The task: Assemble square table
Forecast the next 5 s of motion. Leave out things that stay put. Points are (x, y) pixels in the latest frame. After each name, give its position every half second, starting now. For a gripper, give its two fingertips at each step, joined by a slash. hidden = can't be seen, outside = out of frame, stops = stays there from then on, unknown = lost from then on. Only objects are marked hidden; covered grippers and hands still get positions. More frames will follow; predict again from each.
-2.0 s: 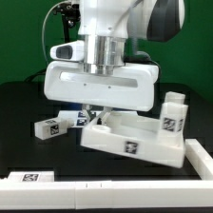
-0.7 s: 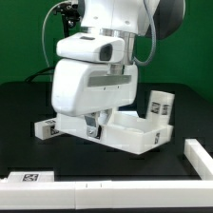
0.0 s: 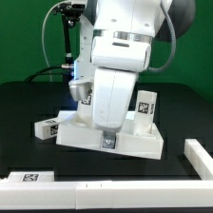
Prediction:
white square tabletop with two attached legs: (110, 135) (126, 144) (143, 153) (151, 157) (155, 158) (155, 157) stops
gripper: (109, 145)/(109, 144) (143, 158)/(143, 158) (142, 168)/(142, 167) (154, 176)/(154, 175) (154, 177)/(154, 176) (157, 158)/(155, 147) (126, 139)/(138, 132) (84, 137)/(102, 131) (53, 145)/(78, 137) (41, 162)/(66, 148) (36, 170)/(62, 155)

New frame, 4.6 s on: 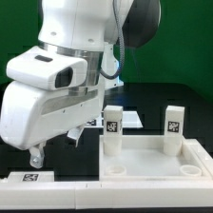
white table leg: (27, 180) (27, 180) (28, 179) (30, 176) (33, 173) (33, 173) (33, 173) (37, 171) (38, 166) (31, 155) (35, 153)
gripper: (40, 163)/(65, 150) (36, 170)/(62, 155) (23, 173)/(50, 158) (17, 173)/(45, 159) (35, 163)/(64, 152) (35, 159)/(65, 150) (25, 172)/(50, 155) (23, 177)/(47, 160) (17, 168)/(30, 162) (19, 154)/(36, 153) (31, 146)/(47, 147)

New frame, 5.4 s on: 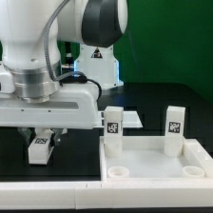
white table leg: (41, 147) (51, 141) (52, 141) (52, 141) (52, 141) (52, 141) (51, 141) (51, 129) (63, 120) (88, 118) (131, 116)
gripper: (35, 144)/(50, 144) (45, 138)/(59, 140) (42, 135)/(65, 137) (27, 129)/(60, 131) (32, 135)/(65, 136) (33, 135)/(65, 138) (32, 138)/(61, 142) (41, 133)/(56, 135) (37, 121)/(53, 122) (97, 95)/(118, 95) (101, 100)/(122, 99)

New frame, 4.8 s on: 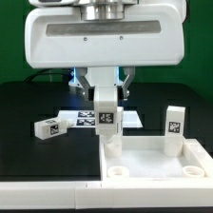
white table leg: (106, 114) (167, 120) (180, 125) (191, 130) (198, 137) (198, 142) (197, 149) (196, 153) stops
gripper: (95, 99)/(115, 99) (155, 102)/(176, 101) (155, 103)/(176, 102) (179, 112)/(199, 111) (188, 121)/(207, 120) (188, 124)/(207, 124) (185, 134)/(204, 133) (186, 137)/(205, 136) (174, 132)/outside (173, 136)/outside (179, 139)/outside

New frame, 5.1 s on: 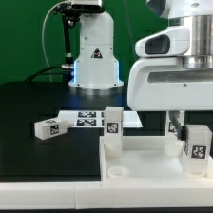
white table leg: (196, 153) (194, 153) (194, 153) (196, 153) (196, 153) (192, 152) (193, 153) (194, 153) (195, 154) stops
gripper: (184, 139)/outside (185, 138)/(204, 141) (186, 137)/(197, 142) (175, 140)/outside (169, 142)/(211, 141) (182, 141)/(202, 142) (186, 141)/(200, 146) (188, 141)/(196, 146) (178, 140)/outside (178, 142)/outside (187, 142)/(211, 142)

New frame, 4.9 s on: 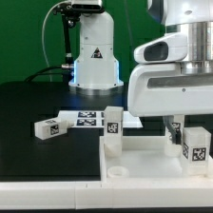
gripper: (182, 143)/outside (189, 141)/(206, 145) (193, 141)/(203, 147) (186, 139)/(210, 149) (184, 138)/(211, 150) (179, 141)/outside (180, 143)/outside (176, 146)/outside (187, 145)/(207, 144) (183, 143)/(200, 146) (185, 142)/(197, 147)

